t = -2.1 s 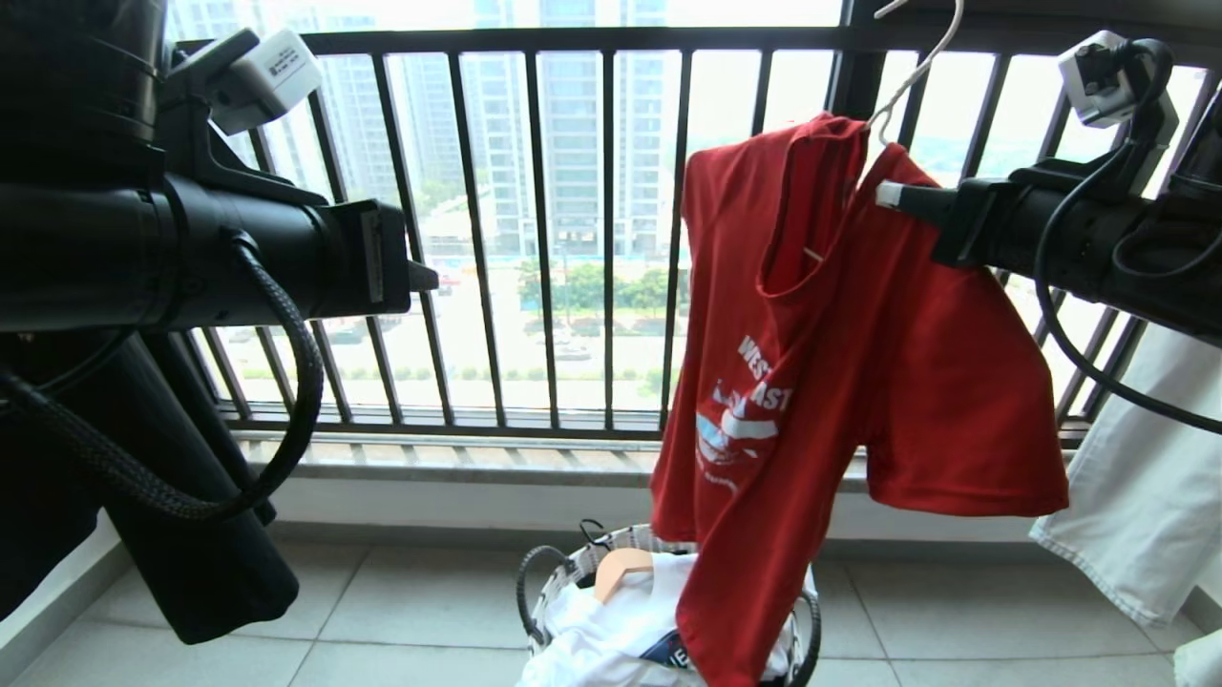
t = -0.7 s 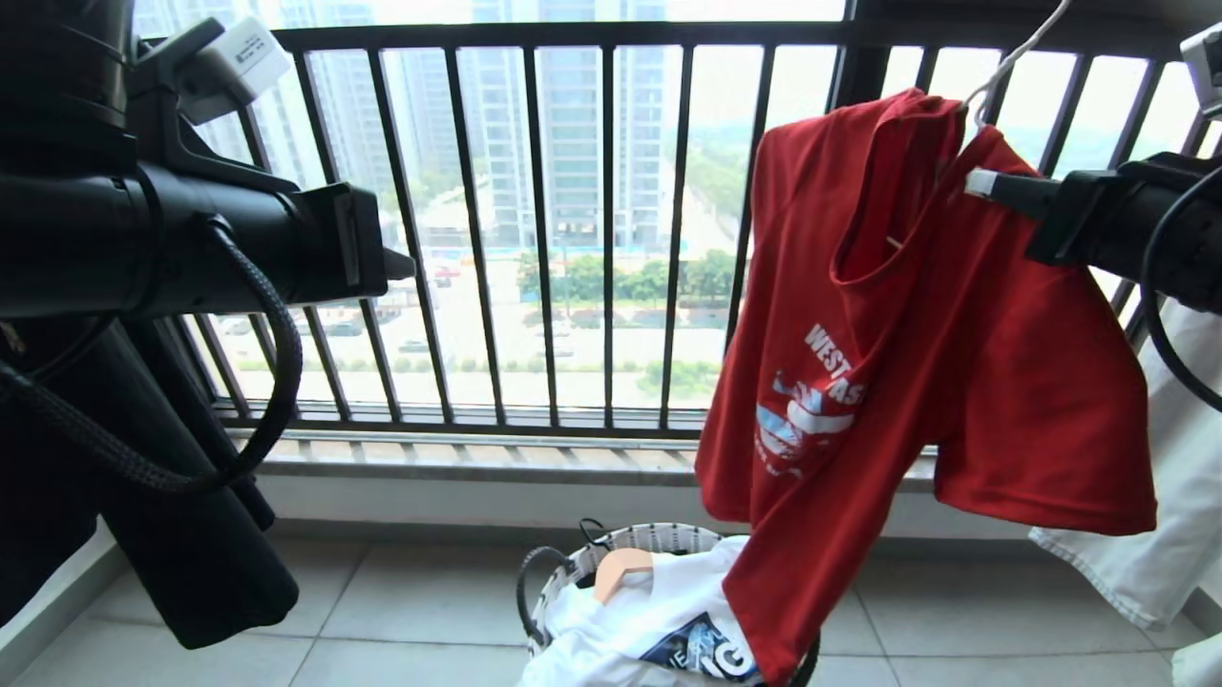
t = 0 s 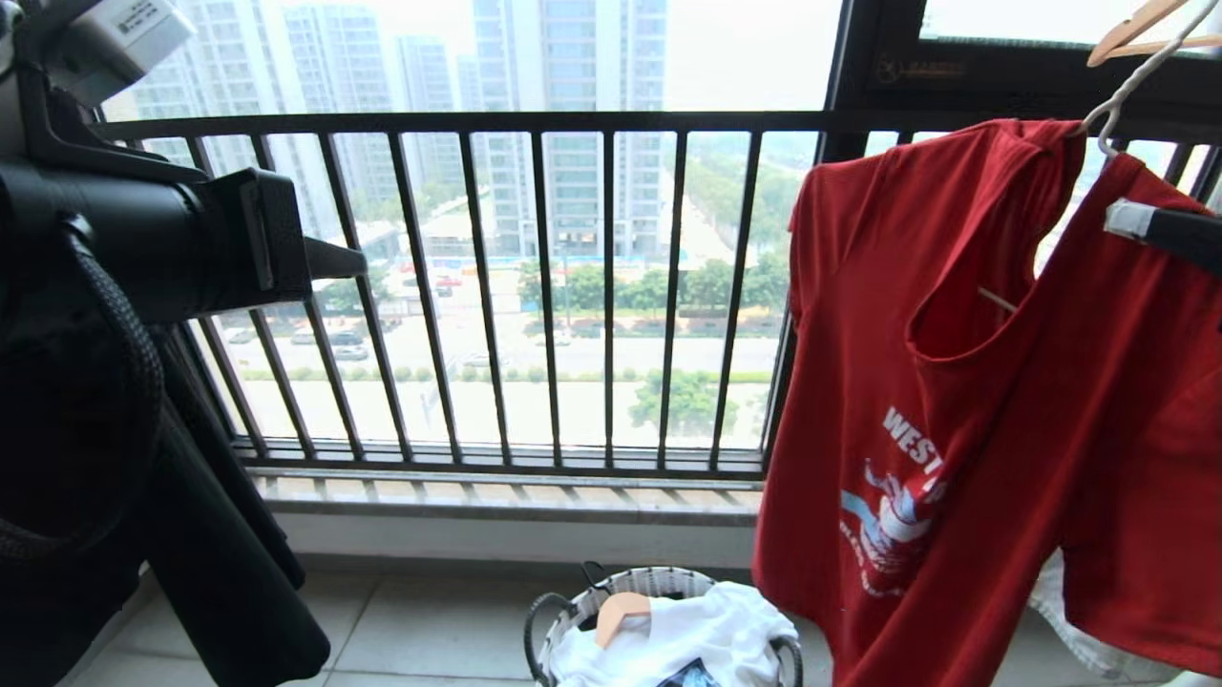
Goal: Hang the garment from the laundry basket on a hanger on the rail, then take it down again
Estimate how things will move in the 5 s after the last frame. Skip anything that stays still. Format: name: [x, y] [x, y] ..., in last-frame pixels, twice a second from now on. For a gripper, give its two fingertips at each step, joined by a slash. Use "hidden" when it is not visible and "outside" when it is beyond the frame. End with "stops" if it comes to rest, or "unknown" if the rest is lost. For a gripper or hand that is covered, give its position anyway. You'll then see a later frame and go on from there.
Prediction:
red printed T-shirt: [1012, 416] [1039, 420] [1053, 422] [1060, 424] [1060, 423] [1061, 421] [1062, 422] [1058, 433] [1052, 453] [1044, 458] [1033, 461]
white wire hanger: [1073, 206] [1180, 206] [1205, 209] [1215, 210] [1216, 210] [1218, 210] [1218, 212] [1216, 232] [1203, 263] [1165, 274] [1128, 274]
robot's left gripper: [362, 260]/[366, 259] [217, 316]/[221, 315] [118, 355]/[122, 353] [87, 357]/[91, 355] [60, 311]/[64, 310] [62, 296]/[66, 294] [62, 291]/[66, 289] [57, 289]/[61, 287] [61, 236]/[64, 234] [39, 158]/[41, 155] [35, 158]/[36, 155]
robot's right gripper: [1118, 213]/[1123, 212] outside outside outside outside outside outside outside outside outside [1206, 282]/[1211, 281]

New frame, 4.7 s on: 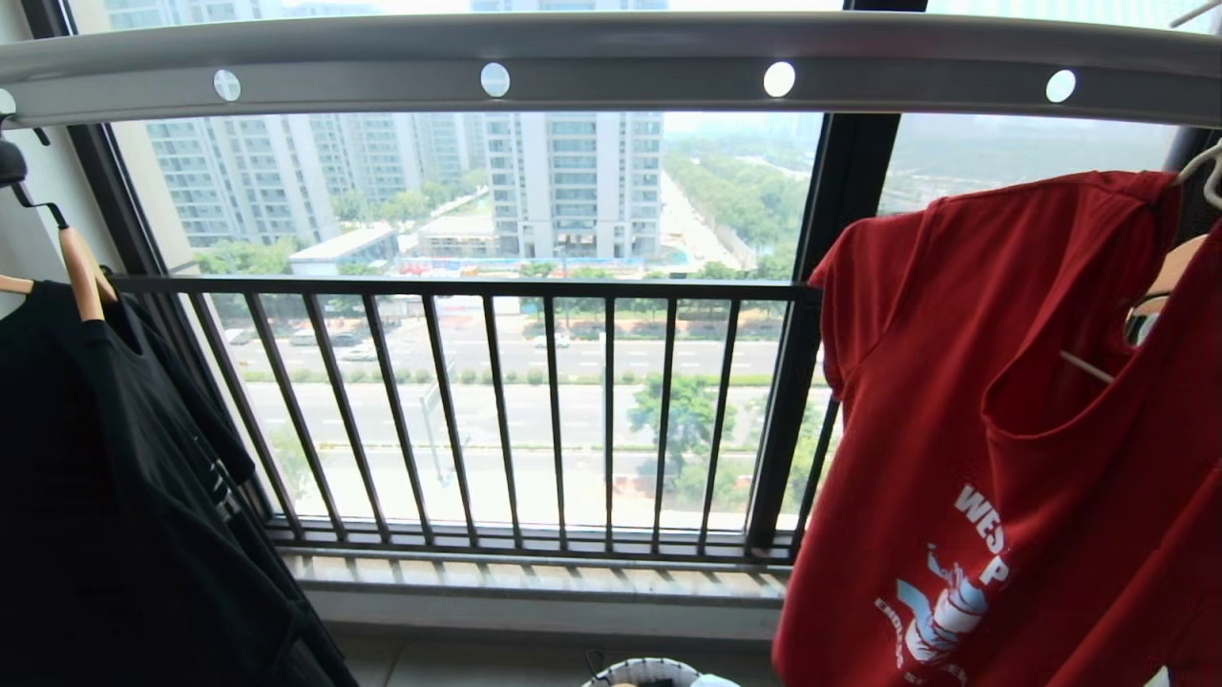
red printed T-shirt: [1041, 458] [1030, 462] [1019, 466] [1010, 469] [1002, 469] [1004, 473] [1007, 477] [1000, 472] [988, 468] [990, 467] [983, 460]
white wire hanger: [1149, 275] [1117, 273] [1085, 271] [1054, 278] [1036, 280] [1031, 287] [1031, 293] [1024, 289] [1009, 286] [1001, 284] [993, 279]
robot's left gripper: [39, 158]/[41, 155] [26, 155]/[27, 152] [0, 144]/[2, 141] outside outside outside outside outside outside outside outside
robot's right gripper: outside [1185, 289]/[1191, 289] [1144, 273]/[1150, 273] [1099, 272]/[1104, 272] [1078, 275]/[1084, 274] [1066, 290]/[1071, 289] [1062, 299]/[1079, 296] [1044, 304]/[1116, 293] [1120, 303]/[1208, 289] outside outside

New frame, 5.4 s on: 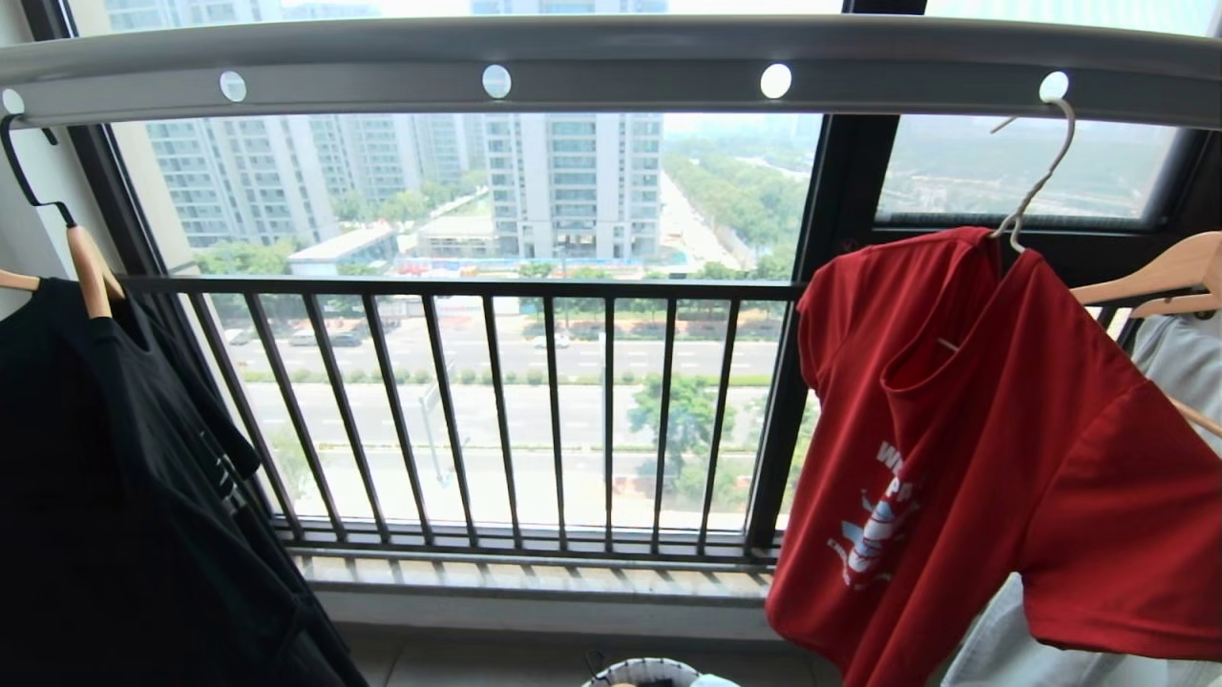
white wire hanger: [1000, 284] [1002, 285] [1003, 286] [1004, 286] [999, 285] [992, 279] [1006, 287] [1026, 294] [1014, 290] [1001, 287] [999, 284]

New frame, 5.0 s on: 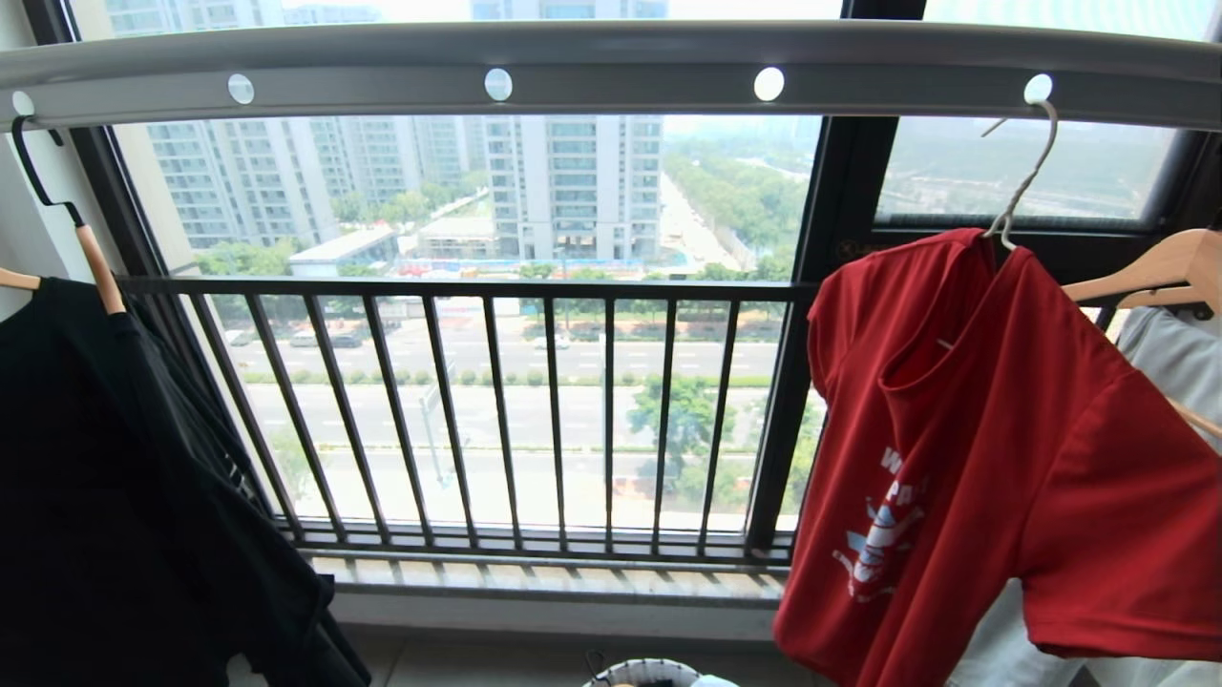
robot's right gripper: outside outside outside outside outside [1106, 176]/[1147, 181] [991, 195]/[1071, 198] [937, 200]/[1028, 203] [931, 200]/[1026, 204] [937, 200]/[1016, 205] [973, 205]/[979, 206]

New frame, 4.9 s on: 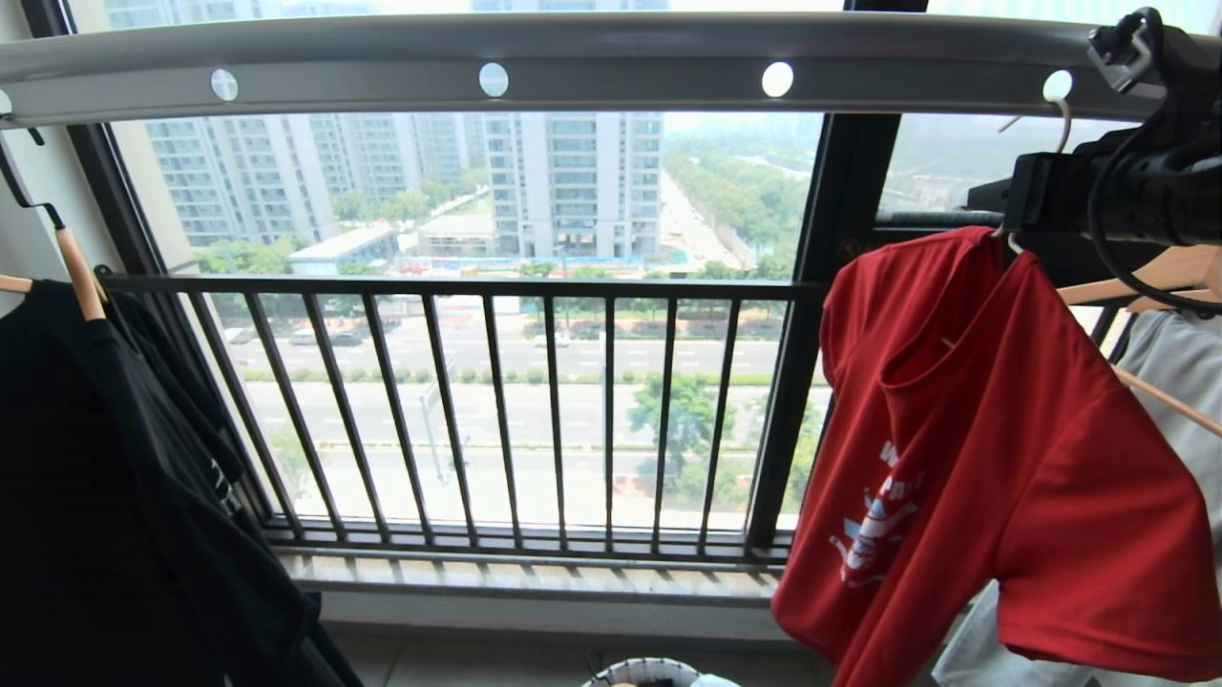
red printed T-shirt: [985, 464] [986, 466] [1000, 477] [1008, 477] [1015, 477] [1021, 470] [1021, 496] [989, 541] [937, 557] [883, 560] [840, 565]
white wire hanger: [1000, 282] [1003, 286] [1016, 288] [1029, 283] [1043, 277] [1058, 266] [1065, 299] [1013, 366] [932, 395] [858, 403] [819, 410]
robot's right gripper: [958, 202]/[995, 204] [976, 208]/[983, 209] [989, 199]/[996, 199] [1004, 185]/[1012, 186] [1019, 182]/[1027, 182] [1034, 161]/[1042, 162] [1038, 190]/[1046, 190] [967, 259]/[974, 259] [883, 292]/[888, 291] [808, 306]/[813, 305] [766, 318]/[771, 316]

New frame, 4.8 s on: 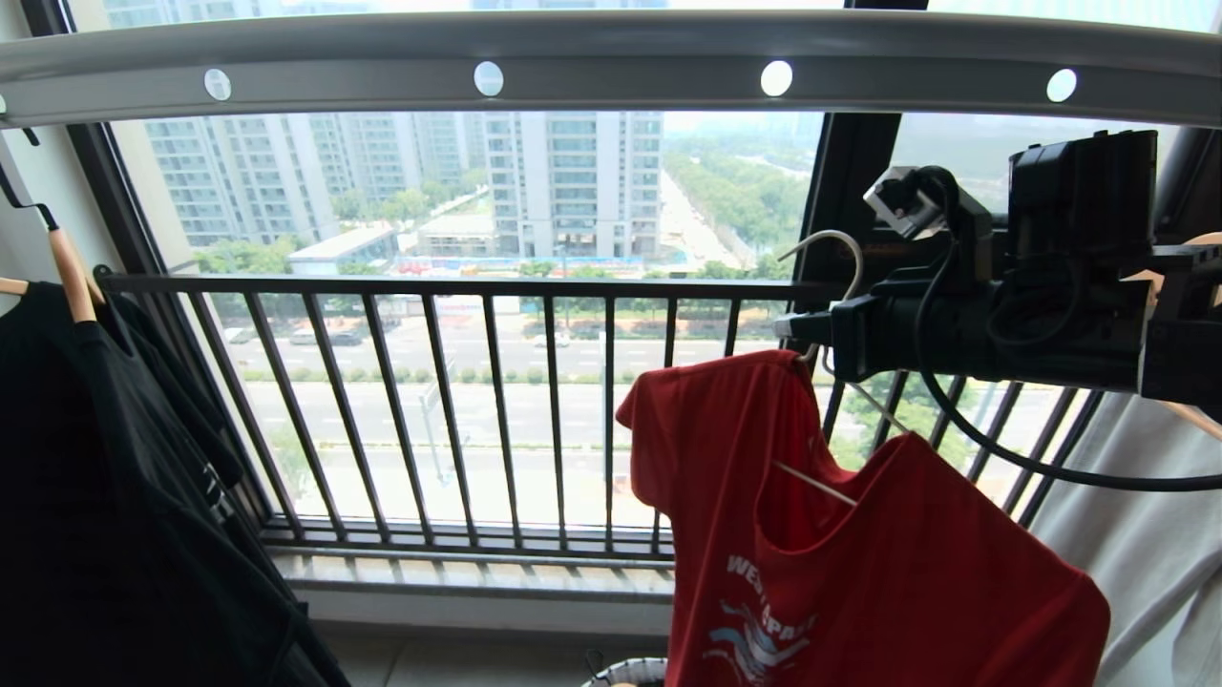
red printed T-shirt: [852, 565] [824, 565] [817, 566] [814, 559] [799, 557] [784, 555] [776, 551] [783, 544] stops
white wire hanger: [829, 410] [805, 410] [798, 411] [797, 401] [781, 400] [764, 399] [754, 396] [760, 389] stops
robot's left gripper: outside outside outside [406, 384]/[408, 385] [637, 451]/[640, 453] [654, 435]/[710, 464] [617, 374]/[703, 407] [623, 383]/[719, 422] [620, 385]/[720, 427] [606, 348]/[704, 378] [600, 349]/[698, 378]
robot's right gripper: [781, 323]/[786, 321] [756, 326]/[761, 324] [748, 328]/[754, 326] [750, 316]/[755, 315] [748, 301]/[753, 300] [723, 312]/[729, 312] [721, 303]/[726, 304] [726, 293]/[731, 293] stops

